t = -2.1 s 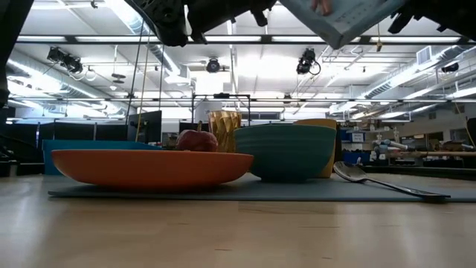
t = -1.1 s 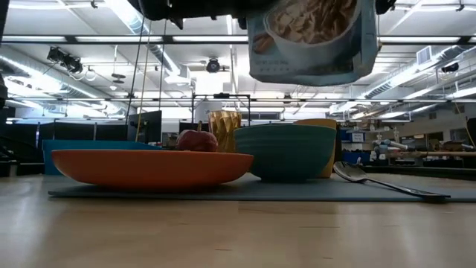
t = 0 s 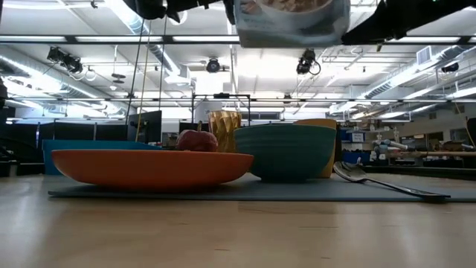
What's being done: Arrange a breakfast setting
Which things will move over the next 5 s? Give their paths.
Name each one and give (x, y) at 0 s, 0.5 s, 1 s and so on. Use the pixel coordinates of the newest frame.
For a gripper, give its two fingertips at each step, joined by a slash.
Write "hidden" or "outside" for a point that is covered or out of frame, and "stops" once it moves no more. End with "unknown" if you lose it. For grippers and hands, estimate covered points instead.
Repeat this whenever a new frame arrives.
light blue cereal box: (292, 4) (293, 2) (292, 3) (305, 5) (322, 10) (331, 19) (349, 40) (364, 64) (367, 99) (369, 111) (370, 111)
robot's left gripper: outside outside outside outside outside outside outside (223, 7)/outside outside stops
robot's right gripper: (340, 41)/(343, 44) (330, 22)/(337, 27) (339, 11)/(348, 20) outside/(363, 10) outside outside outside (362, 13)/(362, 13) (371, 69)/(371, 69) (376, 74)/(381, 74) (367, 59)/(381, 62)

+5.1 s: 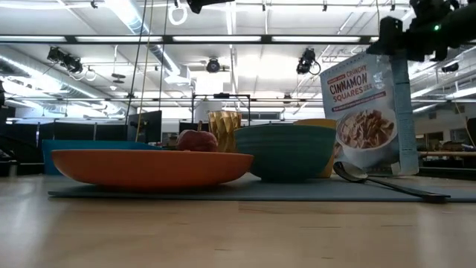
robot's left gripper: outside outside outside (249, 14)/(245, 3) (213, 29)/(212, 25) (168, 3)/(167, 2) (143, 50)/(143, 49) (128, 68)/(127, 67) (127, 66)/(127, 66) (123, 67)/(122, 66) (124, 59)/(123, 58)
robot's right gripper: (366, 53)/(382, 57) (366, 6)/(381, 12) outside/(358, 13) (381, 38)/(370, 48) (375, 34)/(374, 34) outside (403, 10)/(402, 11) (401, 45)/(400, 46) (380, 65)/(379, 65) (369, 73)/(367, 75) (368, 73)/(367, 75)

